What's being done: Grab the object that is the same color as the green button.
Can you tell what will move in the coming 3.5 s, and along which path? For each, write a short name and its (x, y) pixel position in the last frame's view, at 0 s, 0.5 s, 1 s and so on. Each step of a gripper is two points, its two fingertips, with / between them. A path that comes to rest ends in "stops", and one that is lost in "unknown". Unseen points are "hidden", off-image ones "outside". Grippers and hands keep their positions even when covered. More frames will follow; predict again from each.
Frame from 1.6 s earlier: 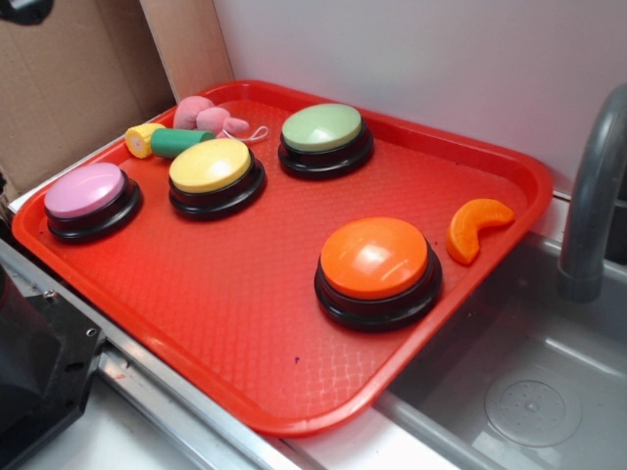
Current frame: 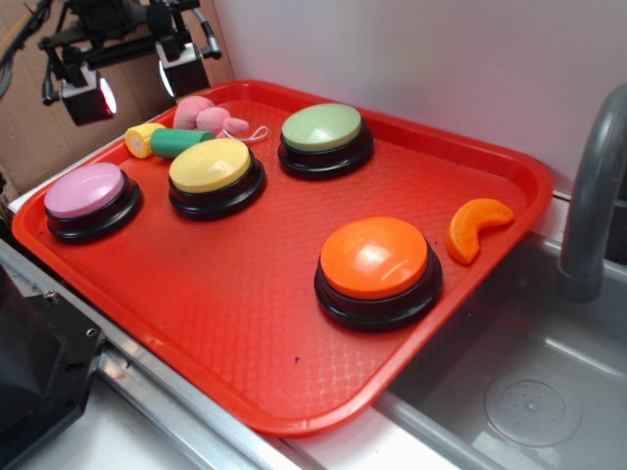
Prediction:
green cylinder: (182, 144) (182, 144) (180, 145) (177, 149) (182, 145) (177, 136) (178, 73) (185, 55)
robot's right gripper: (113, 120)/(188, 97) (129, 140)/(192, 115) (146, 153)/(204, 131) (160, 161)/(216, 138) (173, 158)/(218, 139) (174, 153)/(221, 145) (195, 85)/(241, 82) (208, 75)/(252, 75)

